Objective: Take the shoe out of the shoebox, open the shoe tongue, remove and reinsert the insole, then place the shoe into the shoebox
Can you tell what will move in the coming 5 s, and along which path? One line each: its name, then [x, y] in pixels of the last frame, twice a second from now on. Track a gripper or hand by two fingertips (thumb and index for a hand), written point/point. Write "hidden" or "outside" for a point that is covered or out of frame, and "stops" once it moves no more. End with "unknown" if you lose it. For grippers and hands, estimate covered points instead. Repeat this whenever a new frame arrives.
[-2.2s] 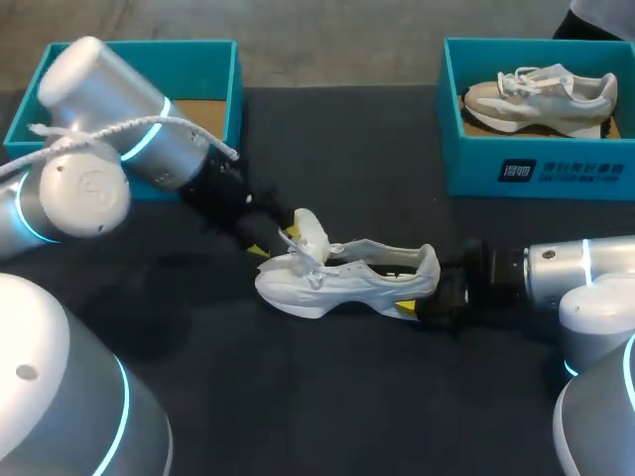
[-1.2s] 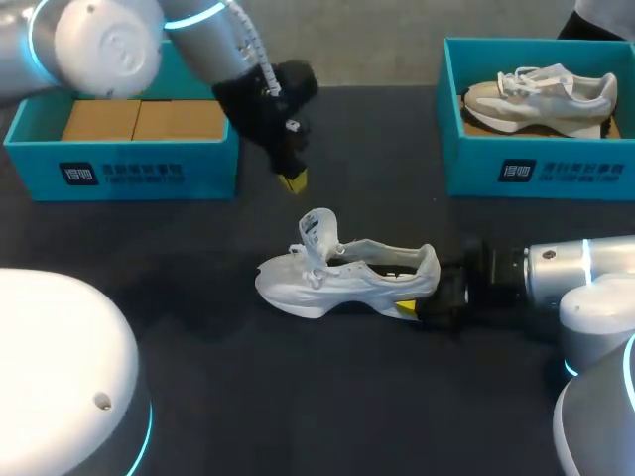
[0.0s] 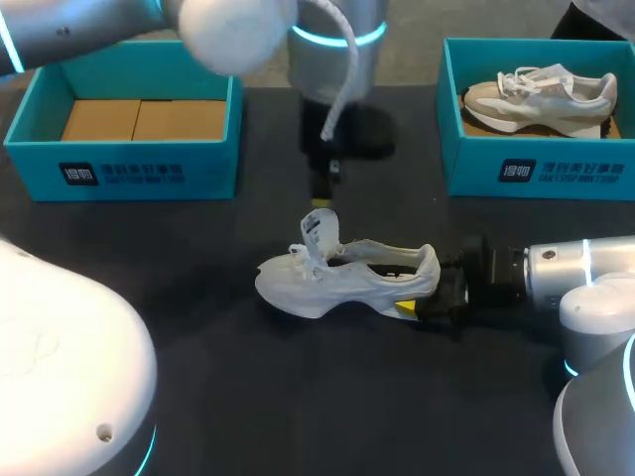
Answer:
robot's left gripper: [318, 202]/[318, 203] [350, 225]/[350, 225] [357, 240]/[357, 240] [359, 246]/[359, 246] [377, 255]/[376, 256] [379, 268]/[379, 269] [365, 286]/[365, 287] [358, 290]/[358, 291] [358, 296]/[358, 297] [358, 280]/[357, 297] [360, 274]/[359, 290]

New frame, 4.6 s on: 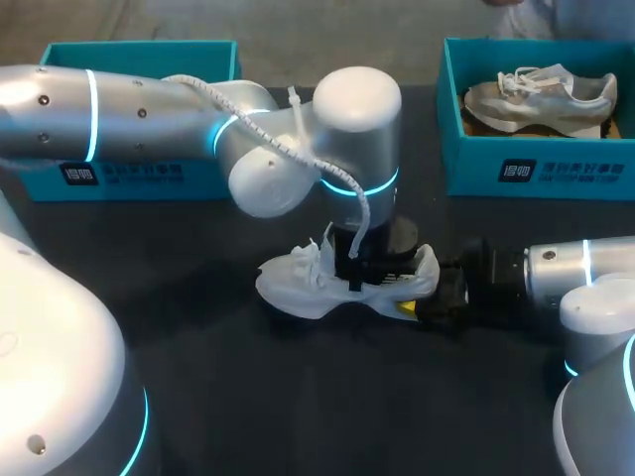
human hand: outside outside [457, 122]/[427, 119] [396, 110]/[368, 105] outside outside outside outside outside outside outside
robot's left gripper: [359, 278]/[358, 296] [360, 273]/[359, 290] [359, 267]/[358, 282] [359, 268]/[359, 272] [357, 262]/[356, 266] [352, 258]/[352, 262] [353, 258]/[353, 262] [353, 247]/[353, 266] [351, 244]/[351, 261] [358, 239]/[357, 257] [365, 250]/[364, 269]

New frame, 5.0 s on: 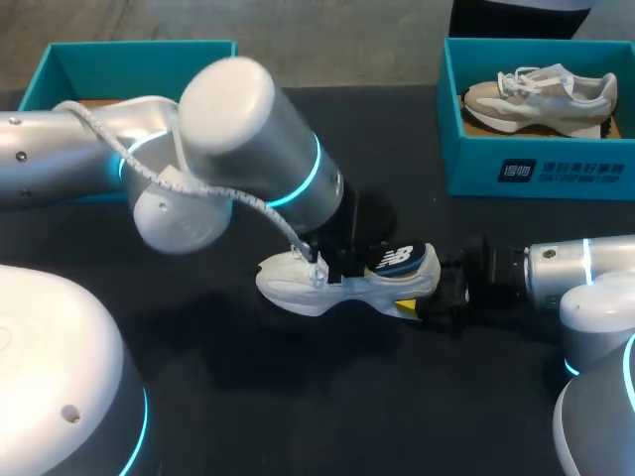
robot's left gripper: [365, 250]/[364, 269] [382, 261]/[382, 282] [387, 262]/[389, 283] [393, 259]/[395, 279] [398, 255]/[401, 275] [398, 254]/[401, 272] [402, 263]/[403, 264] [407, 262]/[407, 264] [413, 261]/[414, 263] [405, 250]/[411, 278] [396, 251]/[400, 275]

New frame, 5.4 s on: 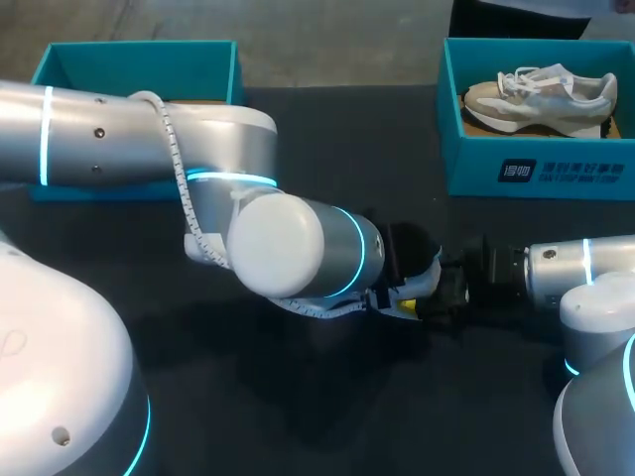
blue and black insole: [365, 269] hidden hidden hidden [374, 263] [378, 258] [387, 245] [399, 223] [412, 191] [423, 162] [422, 133]
robot's left gripper: [397, 248]/[401, 270] [402, 247]/[406, 268] [402, 250]/[405, 265] [400, 256]/[401, 259] [407, 253]/[408, 256] [415, 247]/[416, 250] [424, 228]/[425, 231] [437, 197]/[439, 201] [451, 163]/[452, 166] [461, 135]/[462, 138] [461, 105]/[462, 108]

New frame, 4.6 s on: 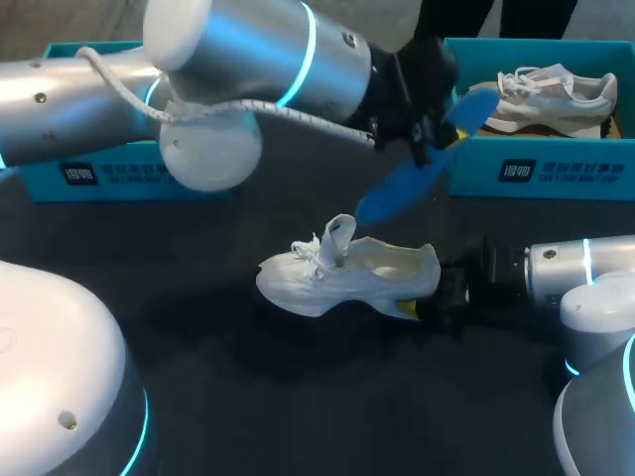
blue and black insole: [425, 159] [422, 129] [403, 116] [419, 117] [417, 114] [413, 110] [416, 107] [419, 104] [409, 115] [401, 116] [399, 114]
robot's left gripper: [462, 132]/[463, 136] [460, 101]/[460, 104] [441, 88]/[442, 91] [457, 84]/[457, 87] [452, 76]/[452, 78] [444, 56]/[444, 58] [433, 42]/[433, 43] [448, 30]/[448, 30] [444, 42]/[444, 42] [434, 44]/[434, 44] [433, 44]/[433, 44]

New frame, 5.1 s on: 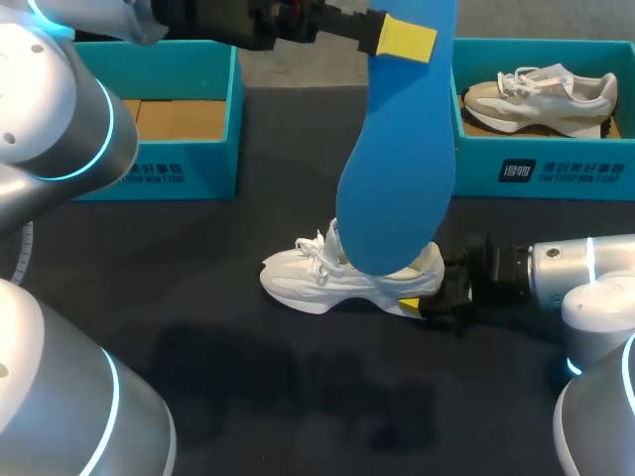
robot's right gripper: [401, 302]/[408, 268] [422, 308]/[428, 270] [438, 308]/[443, 269] [424, 299]/[428, 259] [421, 290]/[430, 248] [418, 284]/[427, 243] [408, 286]/[419, 244] [396, 288]/[408, 246] [393, 285]/[406, 243] [389, 267]/[400, 224] [378, 265]/[387, 222]

